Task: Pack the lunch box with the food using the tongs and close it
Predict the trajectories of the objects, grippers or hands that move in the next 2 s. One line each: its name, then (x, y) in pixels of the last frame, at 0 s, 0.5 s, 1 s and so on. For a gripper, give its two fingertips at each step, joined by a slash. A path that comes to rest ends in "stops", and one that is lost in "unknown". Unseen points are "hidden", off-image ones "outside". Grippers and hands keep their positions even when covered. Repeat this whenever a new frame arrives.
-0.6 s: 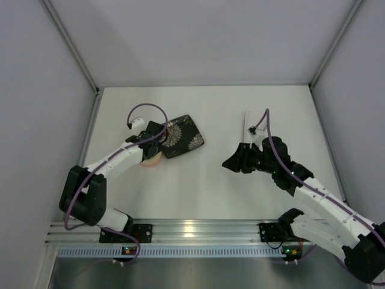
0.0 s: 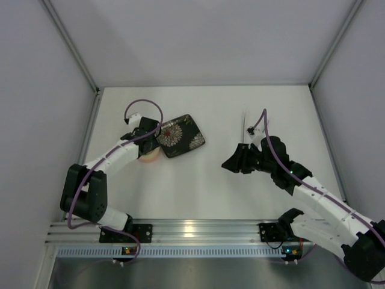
round cream and pink lunch box: (146, 149) (147, 156) (146, 159) stops
robot's left gripper: (141, 152)/(152, 147) (139, 160)/(153, 154) (136, 158)/(152, 151) (131, 134)/(151, 128) (130, 130)/(152, 127)
robot's right gripper: (223, 164)/(228, 164) (222, 165)/(228, 165) (222, 165)/(228, 164) (219, 149)/(232, 148) (226, 136)/(244, 135)

